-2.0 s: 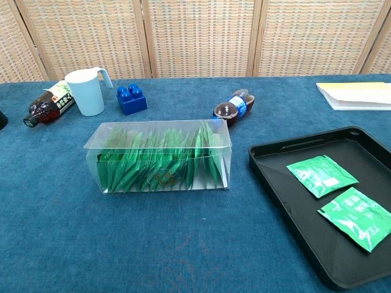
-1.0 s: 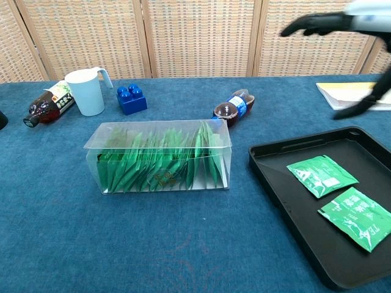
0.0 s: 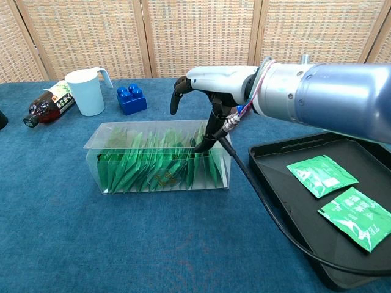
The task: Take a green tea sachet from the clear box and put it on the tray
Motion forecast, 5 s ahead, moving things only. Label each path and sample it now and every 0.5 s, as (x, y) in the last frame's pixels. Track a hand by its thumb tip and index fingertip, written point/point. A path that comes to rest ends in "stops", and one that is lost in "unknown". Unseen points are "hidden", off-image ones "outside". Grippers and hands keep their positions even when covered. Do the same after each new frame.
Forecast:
clear plastic box with hinged lid: (159, 156) (159, 155) (157, 149) (155, 139) (155, 134) (155, 132) (157, 132) (160, 134) (171, 137) (175, 144) (175, 146)
green tea sachet: (209, 154) (208, 152) (206, 148) (204, 146) (204, 145) (204, 145) (206, 144) (208, 143) (222, 145) stops
five-fingered robot hand: (195, 150)/(173, 113) (190, 149)/(174, 123) (185, 125)/(173, 111) (172, 98)/(162, 90) (155, 92)/(147, 89) (148, 88)/(143, 95) (151, 87)/(148, 102) (152, 87)/(150, 103) (167, 99)/(159, 92) (170, 100)/(146, 53) (191, 96)/(165, 39)

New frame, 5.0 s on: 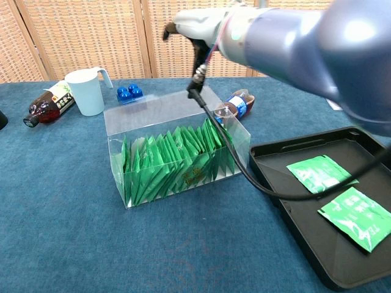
green tea sachet: (223, 143) (223, 143) (223, 143) (223, 143) (223, 143) (224, 143) (227, 142) (228, 143) (225, 139) (214, 106) (255, 79)
five-fingered robot hand: (191, 96)/(165, 39) (217, 111)/(189, 78) (225, 131)/(199, 104) (225, 135)/(200, 110) (224, 138)/(202, 117) (218, 132)/(204, 122) (221, 133)/(210, 126) (222, 132)/(219, 130) (219, 126)/(215, 122) (218, 89)/(214, 84) (268, 59)/(264, 54)

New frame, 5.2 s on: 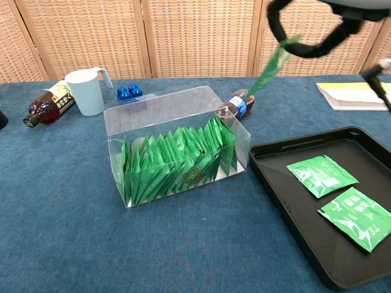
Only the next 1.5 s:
green tea sachet: (271, 68) (338, 130) (336, 181) (330, 187)
five-fingered robot hand: (288, 48)/(284, 43) (369, 100)/(357, 96) (390, 113)/(347, 104) outside

